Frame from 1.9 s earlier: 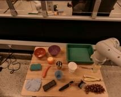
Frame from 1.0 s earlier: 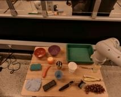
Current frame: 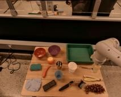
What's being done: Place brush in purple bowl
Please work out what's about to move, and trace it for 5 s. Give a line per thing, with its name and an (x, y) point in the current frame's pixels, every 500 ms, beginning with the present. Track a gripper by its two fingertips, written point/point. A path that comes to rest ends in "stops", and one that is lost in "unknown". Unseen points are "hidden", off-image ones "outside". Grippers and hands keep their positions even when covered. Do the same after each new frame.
black-handled brush: (72, 85) (72, 85) (72, 85) (72, 85) (72, 85) (72, 85) (72, 85) (70, 88) (66, 90) (64, 92) (63, 94)
robot's right gripper: (94, 71)/(91, 57) (94, 75)/(90, 61) (90, 80)/(85, 66) (88, 87)/(81, 72) (85, 90)/(79, 76) (81, 89)/(77, 75) (82, 90)/(79, 76) (83, 96)/(79, 81) outside/(75, 86) outside/(71, 93) outside

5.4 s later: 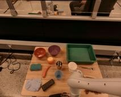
black-handled brush: (62, 96) (63, 91) (62, 86) (63, 83) (64, 79) (60, 79) (55, 78) (53, 76) (52, 73) (52, 73) (50, 70)
robot's right gripper: outside (73, 91)/(73, 90) (72, 85)/(71, 84) (72, 80)/(72, 79) (73, 77)/(72, 76) (69, 77)/(68, 76) (64, 75)/(63, 74) (58, 75)/(58, 74) (57, 69)/(56, 69) stops

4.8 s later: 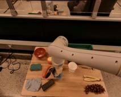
black-handled brush: (52, 73) (46, 67) (40, 61) (41, 52) (42, 51) (41, 49) (42, 45) (44, 44) (44, 43) (43, 42) (47, 42)
robot's right gripper: (57, 70)/(56, 69) (52, 67)/(51, 66) (44, 58)/(43, 57) (45, 48)/(44, 48) (45, 48)/(45, 47) (44, 46)/(43, 46) (45, 42)/(45, 41) (47, 42)/(46, 42) (46, 42)/(46, 41) (45, 41)/(45, 40) (49, 41)/(49, 40)

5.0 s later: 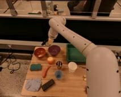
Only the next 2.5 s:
black-handled brush: (47, 42) (50, 45) (50, 45) (50, 45) (49, 46) (49, 47)
robot's right gripper: (49, 41)/(49, 40) (52, 43)/(52, 42) (51, 43)/(51, 43) (51, 43)/(51, 43) (50, 44)/(50, 43) (48, 44)/(48, 43)

